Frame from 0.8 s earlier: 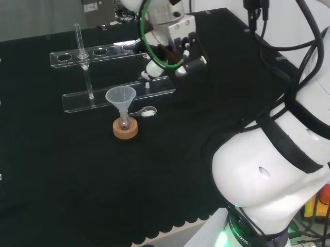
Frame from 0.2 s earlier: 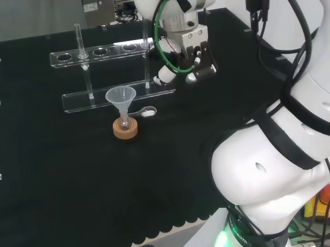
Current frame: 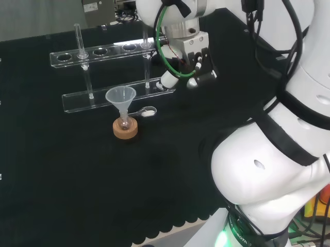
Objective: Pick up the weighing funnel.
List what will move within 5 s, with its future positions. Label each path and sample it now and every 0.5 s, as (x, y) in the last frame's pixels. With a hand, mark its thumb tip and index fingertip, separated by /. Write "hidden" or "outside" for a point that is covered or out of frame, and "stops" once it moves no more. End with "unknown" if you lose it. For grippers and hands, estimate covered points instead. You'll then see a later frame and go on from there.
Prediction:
five-fingered robot hand: (159, 87)/(155, 59) (161, 97)/(157, 72) (156, 103)/(153, 79) (151, 109)/(149, 87) (147, 113)/(146, 93) (146, 113)/(146, 96) (146, 115)/(146, 98) (144, 115)/(144, 100) (143, 116)/(145, 102) (144, 118)/(145, 105) (144, 119)/(146, 105)

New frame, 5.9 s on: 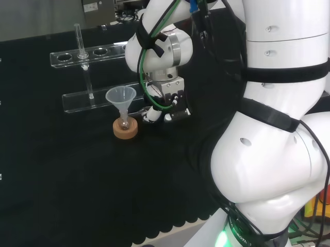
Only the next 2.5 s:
glass weighing funnel with white powder: (144, 112) (143, 112) (144, 108) (150, 101) (156, 95) (161, 91)
five-fingered robot hand: (144, 120)/(146, 107) (144, 120)/(146, 107) (146, 116)/(148, 103) (152, 108)/(153, 96) (159, 102)/(160, 90) (165, 98)/(166, 86)

